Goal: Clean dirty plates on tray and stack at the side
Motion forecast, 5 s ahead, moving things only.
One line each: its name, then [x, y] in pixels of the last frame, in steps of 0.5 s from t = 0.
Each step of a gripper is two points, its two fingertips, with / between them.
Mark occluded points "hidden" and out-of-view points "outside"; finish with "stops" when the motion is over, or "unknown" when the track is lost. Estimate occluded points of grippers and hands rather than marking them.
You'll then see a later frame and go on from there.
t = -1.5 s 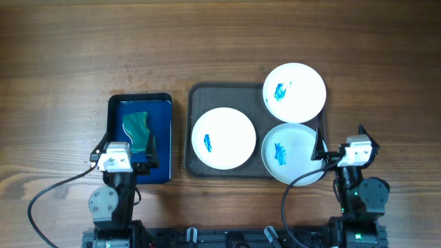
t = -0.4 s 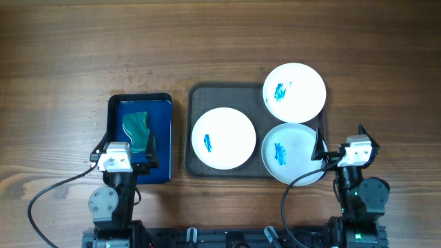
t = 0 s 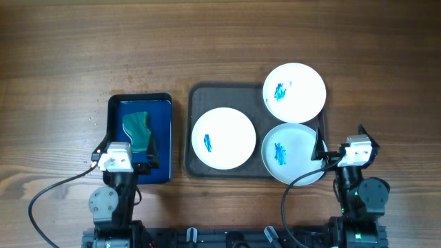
robot's left gripper: [113, 131]/[151, 132] [123, 139]/[155, 134] [122, 151]/[155, 138] [124, 149]/[157, 136] [124, 145]/[157, 132] [124, 139]/[156, 127] [124, 138]/[156, 126] [121, 133]/[151, 122] [125, 137]/[143, 128] [132, 135]/[146, 125] [136, 132]/[145, 127]
robot's right gripper: [319, 128]/[357, 126] [319, 129]/[357, 126] [319, 129]/[357, 126] [319, 129]/[357, 126] [301, 137]/[334, 129] [266, 112]/[289, 107] [243, 108]/[273, 99] [241, 100]/[271, 93] stops

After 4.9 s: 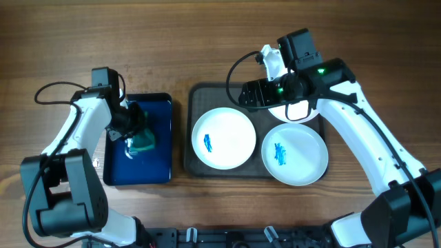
green sponge: [139, 132] [140, 133] [141, 134] [142, 134] [142, 135] [141, 133] [139, 128] [136, 123] [154, 123] [187, 125] [217, 126]
white plate: [224, 138] [224, 138] [224, 138] [224, 138] [220, 134] [218, 131] [218, 131] [218, 130] [219, 130] [223, 128] [229, 126]
robot's left gripper: [136, 132]/[144, 127] [141, 132]/[141, 131] [142, 133]/[142, 132] [142, 133]/[142, 133] [142, 133]/[142, 133] [142, 133]/[142, 133] [136, 122]/[136, 122] [138, 120]/[138, 120] [143, 127]/[143, 127] [189, 125]/[189, 125] [219, 123]/[219, 123]
robot's right gripper: [241, 101]/[271, 94] [241, 100]/[271, 94] [247, 103]/[267, 101] [251, 125]/[265, 126] [246, 132]/[249, 132] [247, 130]/[247, 130] [247, 129]/[247, 129] [247, 129]/[247, 129] [247, 129]/[247, 129] [254, 130]/[254, 130] [258, 130]/[258, 130]

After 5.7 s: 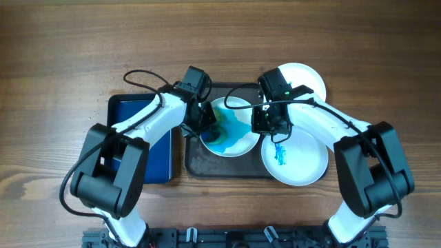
green sponge: [215, 127] [218, 125] [220, 124] [228, 126] [243, 133] [237, 129] [219, 124] [191, 127] [156, 136] [143, 143] [144, 146]
robot's left gripper: [207, 130]/[207, 130] [231, 138]/[231, 138] [245, 121]/[245, 121] [207, 126]/[207, 126] [249, 140]/[249, 140] [241, 131]/[241, 131] [206, 121]/[206, 121] [196, 118]/[196, 118] [133, 124]/[133, 124] [128, 154]/[157, 138] [120, 151]/[151, 133]

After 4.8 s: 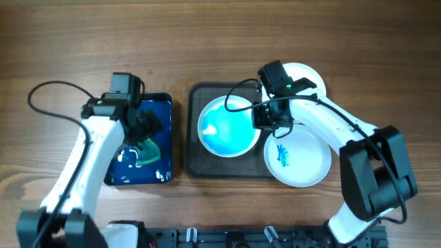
white plate: [229, 126] [229, 126] [229, 126] [230, 126] [232, 123] [234, 121] [201, 117] [168, 112] [152, 110] [144, 98] [144, 90]
robot's left gripper: [123, 148]/[153, 130] [120, 152]/[151, 134] [120, 152]/[151, 134] [121, 146]/[152, 128] [122, 140]/[152, 122] [107, 140]/[135, 119] [89, 129]/[114, 103] [69, 130]/[88, 98] [69, 134]/[87, 102] stops
robot's right gripper: [260, 125]/[260, 125] [260, 125]/[260, 125] [260, 125]/[260, 125] [264, 128]/[264, 128] [265, 115]/[265, 115] [266, 114]/[266, 114] [232, 109]/[232, 109] [192, 99]/[193, 98] [175, 94]/[175, 94] [164, 80]/[164, 80] [150, 65]/[151, 65]

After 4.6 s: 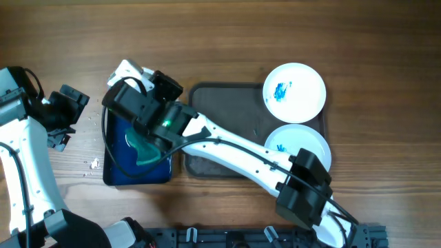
white plate: [143, 95] [144, 89] [145, 82] [146, 76] [152, 98] [150, 88] [163, 101] [267, 66] [367, 66] [374, 99] [372, 103]
robot's left gripper: [69, 134]/[87, 102] [70, 135]/[88, 103] [70, 136]/[88, 104] [70, 136]/[88, 104] [70, 136]/[88, 104] [71, 136]/[89, 104] [71, 138]/[89, 105] [86, 132]/[107, 103] [124, 120]/[150, 99] [124, 123]/[150, 102] [120, 136]/[147, 117]
robot's right gripper: [161, 74]/[161, 74] [149, 64]/[149, 64] [150, 57]/[150, 56] [148, 60]/[148, 59] [160, 76]/[160, 75] [159, 77]/[159, 77] [169, 85]/[169, 84] [293, 36]/[293, 36] [419, 90]/[419, 90] [401, 116]/[404, 121] [377, 84]/[386, 94]

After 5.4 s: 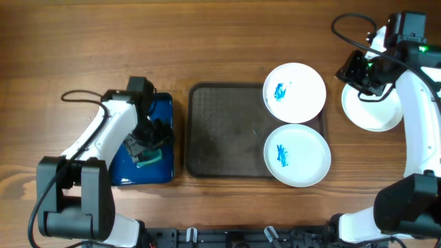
white plate: [294, 93] [294, 93] [294, 93] [294, 93] [294, 93] [294, 93] [294, 93] [294, 93] [291, 94] [289, 94] [272, 82]
robot's left gripper: [148, 158]/[171, 144] [148, 153]/[169, 138] [138, 148]/[155, 140] [134, 147]/[146, 140] [136, 144]/[147, 138] [144, 142]/[145, 142] [141, 135]/[141, 135] stops
robot's right gripper: [336, 76]/[348, 83] [331, 77]/[344, 83] [330, 79]/[344, 86] [330, 80]/[344, 88] [330, 81]/[344, 88] [332, 82]/[342, 87] [321, 88]/[331, 92] [314, 99]/[324, 104] [318, 95]/[327, 99] [316, 93]/[320, 95] [298, 94]/[299, 94]

